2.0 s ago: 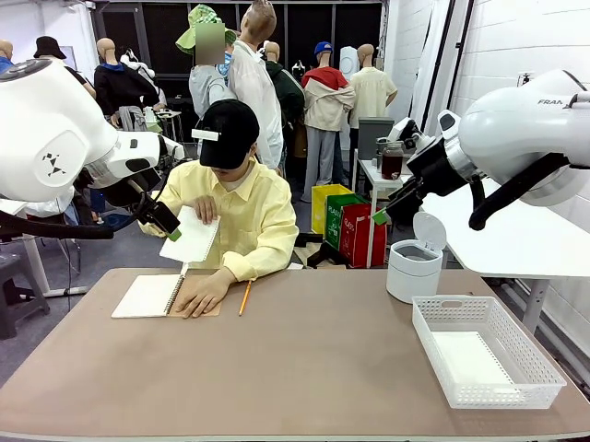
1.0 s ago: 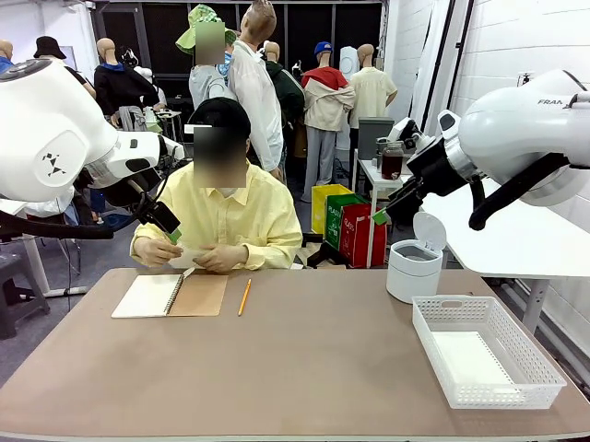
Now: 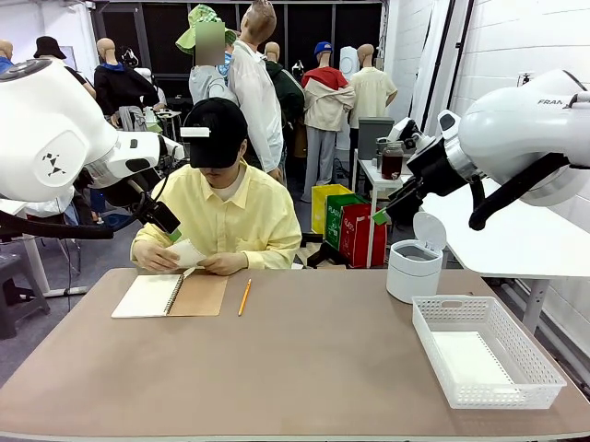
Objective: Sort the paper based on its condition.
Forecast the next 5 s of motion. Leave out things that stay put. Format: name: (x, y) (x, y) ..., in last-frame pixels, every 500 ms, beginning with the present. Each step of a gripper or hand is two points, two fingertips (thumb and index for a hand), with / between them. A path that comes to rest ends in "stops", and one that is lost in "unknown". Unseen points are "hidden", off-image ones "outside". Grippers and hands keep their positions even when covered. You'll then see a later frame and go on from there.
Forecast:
white sheet of paper: (186, 254) (195, 259) (196, 251) (196, 243) (195, 239) hidden hidden hidden hidden hidden hidden
hand on the left: (179, 257)/(177, 266) (195, 252)/(191, 258) (192, 245)/(190, 256) (195, 236)/(193, 251) (189, 239)/(195, 250) (192, 237)/(200, 257) (184, 229)/(188, 239) (186, 230)/(195, 241) (185, 228)/(190, 243) (184, 225)/(186, 244) (182, 225)/(182, 246)
hand on the right: (204, 259)/(197, 263) (219, 245)/(202, 256) (204, 241)/(196, 249) (203, 233)/(187, 242) (194, 233)/(182, 241) (208, 217)/(191, 238) (187, 223)/(179, 230) (187, 224)/(179, 229) (186, 223)/(178, 232) (184, 222)/(176, 235) (184, 223)/(175, 237)

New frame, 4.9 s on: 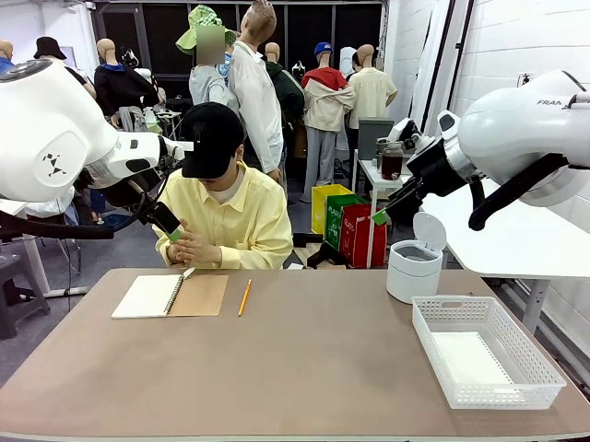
white sheet of paper: hidden hidden hidden (217, 255) (243, 305) (259, 340) stops
hand on the left: (183, 223)/(183, 245) (181, 233)/(180, 249) (179, 242)/(178, 253) (190, 244)/(185, 254) (200, 256)/(190, 265) (199, 258)/(190, 268) (193, 248)/(187, 262) (189, 256)/(183, 265) (188, 264)/(182, 270) (188, 266)/(184, 272) (199, 263)/(198, 270)
hand on the right: (183, 222)/(175, 237) (184, 227)/(175, 238) (184, 231)/(175, 239) (211, 244)/(205, 251) (248, 294)/(250, 306) (267, 308)/(274, 321) (271, 279)/(278, 287) (272, 267)/(278, 274) (271, 268)/(277, 274) (270, 268)/(277, 274) (254, 264)/(258, 269)
robot's right gripper: (391, 203)/(376, 220) (391, 203)/(376, 220) (391, 203)/(376, 220) (391, 203)/(376, 220) (391, 203)/(376, 220) (391, 203)/(376, 220) (391, 203)/(376, 220) (368, 213)/(355, 232) (330, 235)/(322, 256) (321, 243)/(313, 264) (320, 244)/(312, 266)

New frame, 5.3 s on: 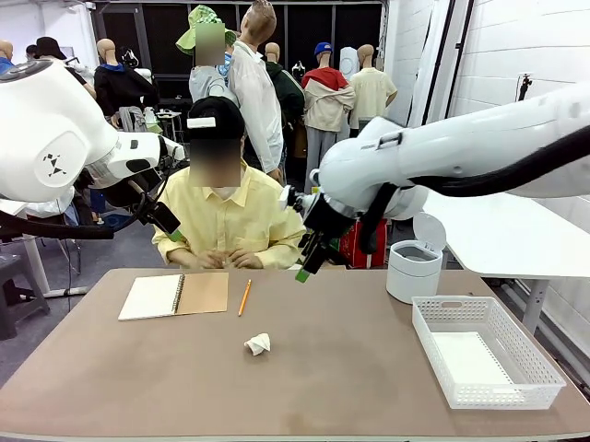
hand on the left: (216, 257)/(218, 266) (188, 266)/(186, 272) (190, 267)/(187, 272) (195, 266)/(189, 271) (198, 267)/(188, 270) (194, 266)/(187, 272) (190, 265)/(185, 274) (188, 265)/(184, 274) (188, 264)/(184, 275) (187, 265)/(183, 275) (211, 264)/(207, 269)
robot's right gripper: (304, 258)/(298, 280) (286, 282)/(285, 303) (283, 291)/(282, 310) (279, 294)/(279, 314) (266, 309)/(266, 331) (261, 321)/(261, 342) (261, 327)/(261, 348) (261, 330)/(261, 350) (261, 335)/(261, 354) (259, 338)/(259, 352) (260, 345)/(260, 349)

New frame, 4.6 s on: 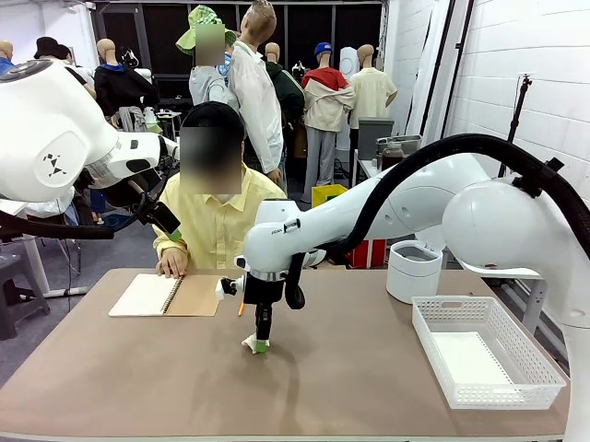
white sheet of paper: (255, 343) (254, 340) (282, 286) (336, 258) (340, 255) (357, 244) (379, 242) (401, 239) (413, 237) stops
hand on the left: (186, 265)/(183, 275) (217, 263)/(213, 268) outside outside outside outside outside outside outside outside outside
robot's right gripper: (259, 340)/(259, 351) (261, 345)/(261, 347) (289, 294)/(289, 295) (343, 266)/(343, 267) (344, 265)/(344, 266) (364, 252)/(363, 253) (411, 235)/(410, 236) (424, 240)/(423, 241) (419, 243)/(418, 244) (418, 239)/(417, 241) (418, 238)/(417, 241)

